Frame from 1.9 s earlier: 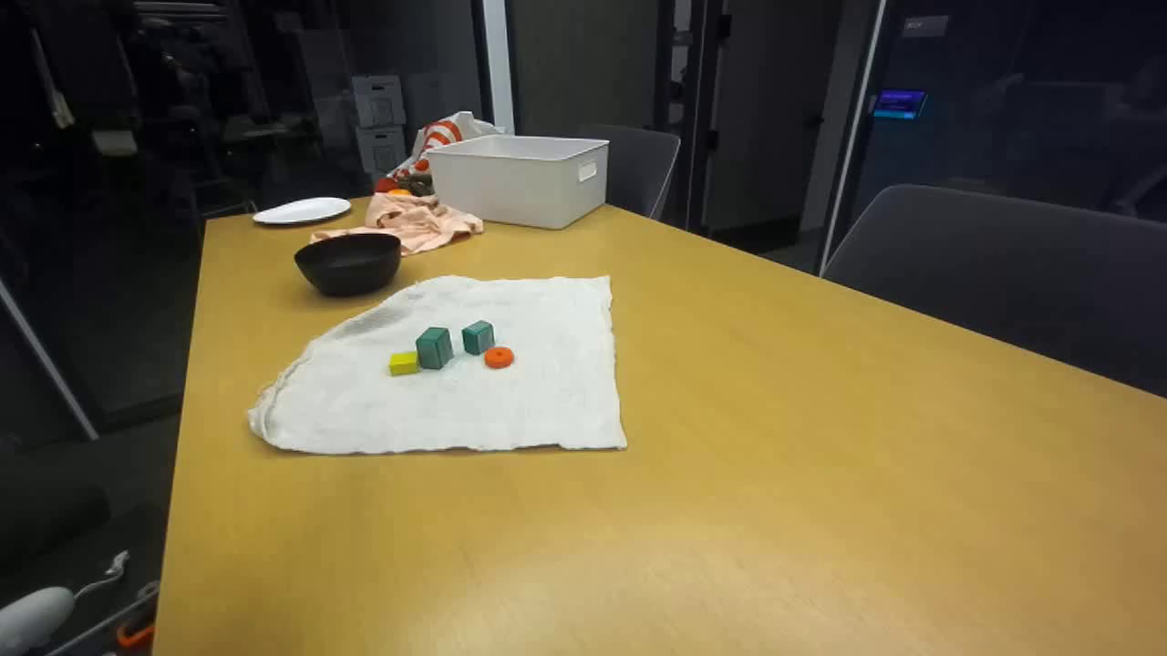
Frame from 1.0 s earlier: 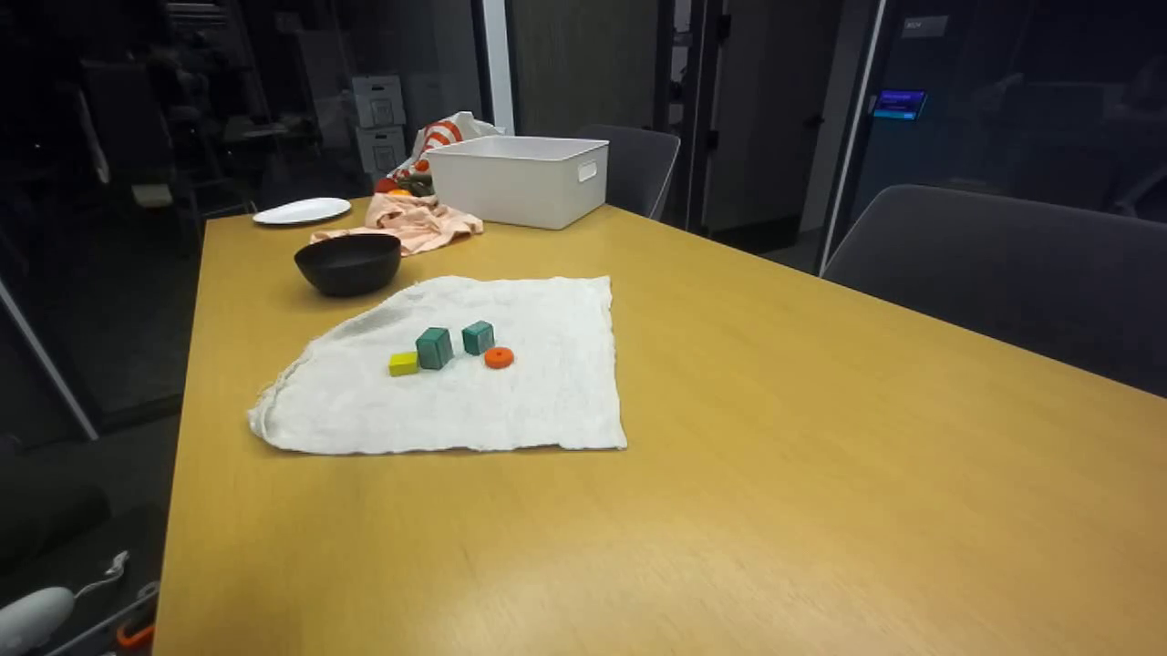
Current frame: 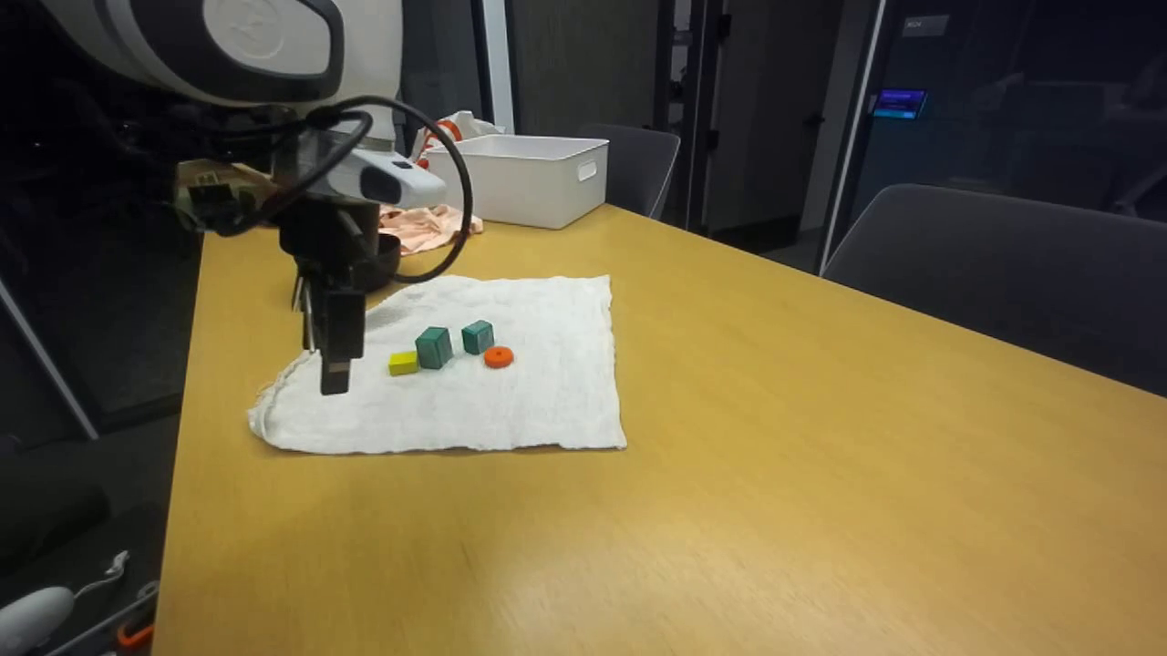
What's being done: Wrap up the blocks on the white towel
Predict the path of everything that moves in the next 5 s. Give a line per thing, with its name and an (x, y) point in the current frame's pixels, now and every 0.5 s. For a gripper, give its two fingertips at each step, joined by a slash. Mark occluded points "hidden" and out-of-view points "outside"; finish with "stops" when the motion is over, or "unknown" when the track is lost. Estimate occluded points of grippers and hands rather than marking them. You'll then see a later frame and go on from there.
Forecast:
white towel: (456, 370) (456, 370) (456, 370) (456, 370) (456, 370) (456, 370) (460, 368) (468, 367) (491, 363) (506, 349) (519, 338)
gripper: (336, 391)/(317, 350) (289, 379)/(269, 341) (277, 412)/(260, 379) (289, 424)/(270, 389) (291, 430)/(274, 393) (293, 451)/(278, 408) (295, 443)/(289, 425) (311, 442)/(309, 439) (379, 384)/(378, 382) (440, 293)/(438, 293) (470, 276)/(468, 276)

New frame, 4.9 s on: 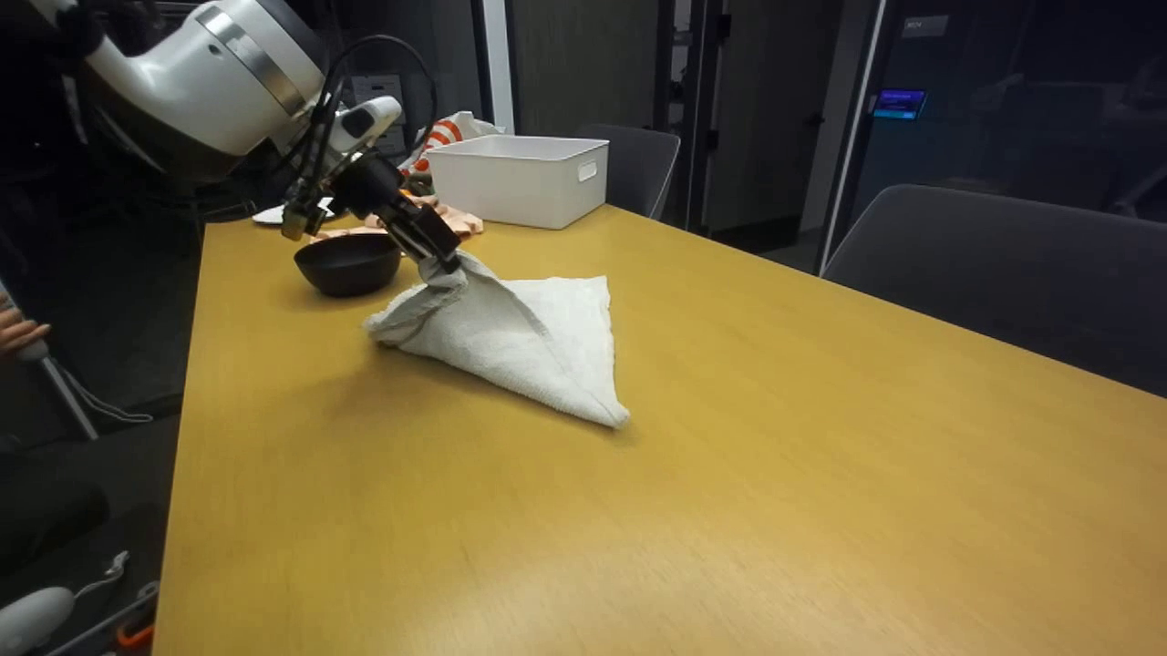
white towel: (518, 339) (521, 336) (523, 333) (523, 333) (523, 333) (523, 333) (523, 333) (523, 333) (528, 326) (531, 321) (536, 317)
gripper: (462, 274)/(460, 275) (506, 258)/(504, 260) (496, 272)/(483, 281) (499, 269)/(482, 281) (537, 257)/(520, 267) (565, 249)/(546, 254) (572, 281)/(553, 281) (582, 295)/(562, 292) (585, 297)/(571, 293) (579, 295)/(578, 295) (585, 290)/(583, 289)

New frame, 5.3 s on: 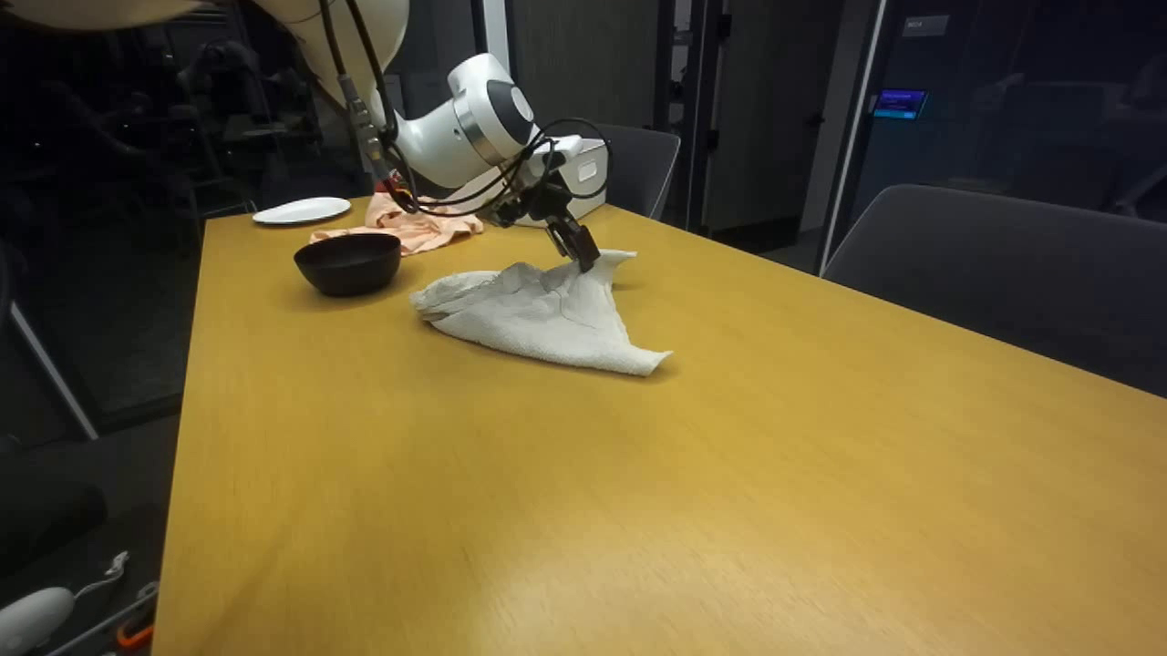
white towel: (542, 315) (547, 307) (538, 316) (526, 327) (525, 333) (521, 331) (523, 329) (529, 329) stops
gripper: (593, 275)/(592, 274) (594, 247)/(593, 246) (553, 279)/(551, 279) (489, 321)/(486, 321) (529, 309)/(512, 311) (559, 300)/(539, 307) (560, 363)/(566, 358) (572, 358)/(598, 343) (596, 349)/(625, 325) (597, 367)/(621, 342) (609, 355)/(618, 346)

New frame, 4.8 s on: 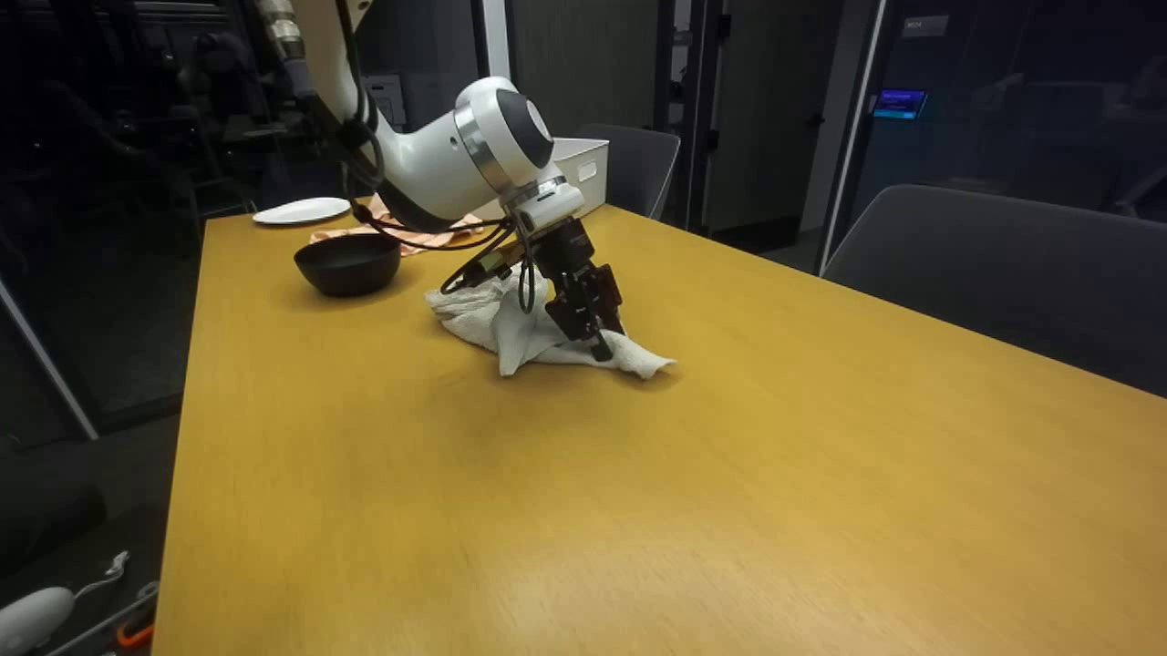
white towel: (532, 326) (531, 319) (526, 295) (504, 268) (482, 299) (461, 330) (475, 351) (482, 349) (481, 348) (471, 361) (447, 386)
gripper: (606, 360)/(620, 343) (608, 344)/(610, 341) (595, 258)/(597, 256) (543, 199)/(544, 197) (484, 246)/(483, 243) (440, 281)/(440, 280) (486, 286)/(485, 287) (528, 239)/(528, 240) (517, 243)/(517, 245) (494, 278)/(494, 280) (442, 326)/(442, 328)

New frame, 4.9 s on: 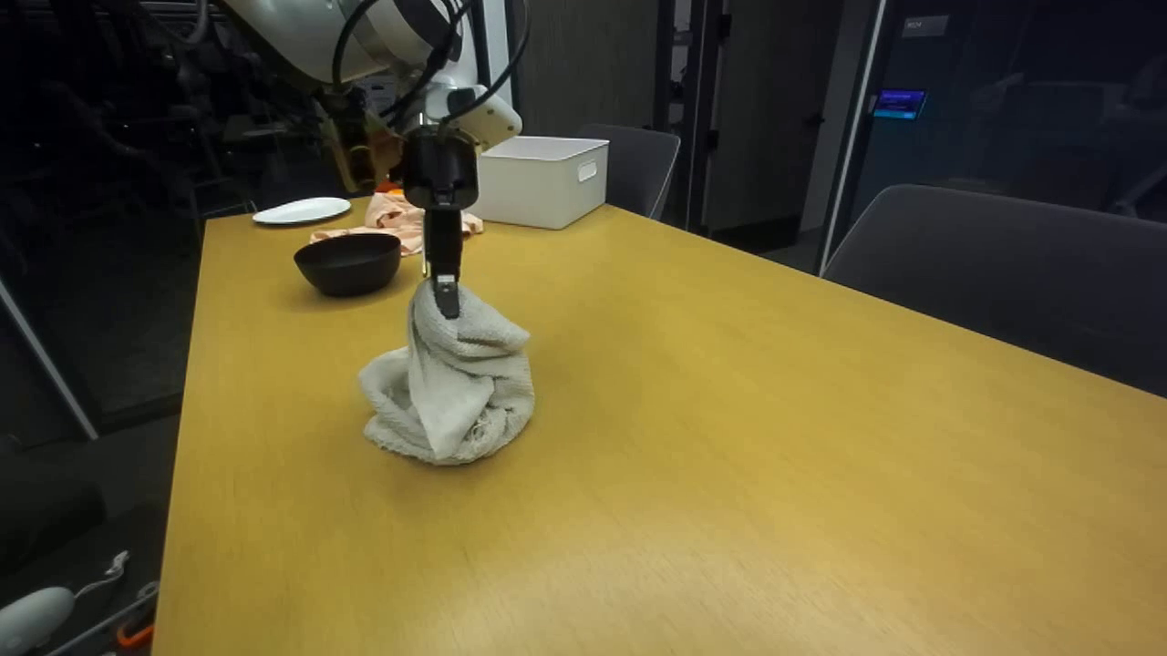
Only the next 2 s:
white towel: (449, 383) (437, 405) (441, 401) (446, 394) (450, 390)
gripper: (450, 318)/(450, 320) (426, 387)/(426, 387) (436, 396)/(438, 395) (462, 318)/(469, 318) (466, 229)/(482, 227)

